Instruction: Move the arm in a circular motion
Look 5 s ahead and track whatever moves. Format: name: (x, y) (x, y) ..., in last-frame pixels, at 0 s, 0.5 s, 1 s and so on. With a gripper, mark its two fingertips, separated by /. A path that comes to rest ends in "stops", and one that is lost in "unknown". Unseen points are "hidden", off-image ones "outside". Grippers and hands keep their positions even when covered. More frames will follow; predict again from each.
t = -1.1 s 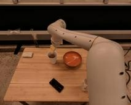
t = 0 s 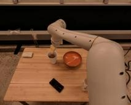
robot's right gripper: (52, 53)/(60, 44) (52, 53)/(60, 44) (52, 53)/(60, 44) (51, 53)/(58, 43) (39, 51)/(46, 40) (27, 57)/(32, 44) (18, 67)/(22, 53) (22, 78)/(26, 62) (35, 86)/(40, 68) (53, 86)/(59, 69) (68, 74)/(76, 62)

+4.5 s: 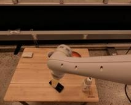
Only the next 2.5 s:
robot's right gripper: (53, 86)/(59, 69) (68, 74)/(76, 62) (75, 63)/(83, 54) (70, 54)/(77, 45) (58, 49)/(65, 40) (44, 50)/(49, 40)

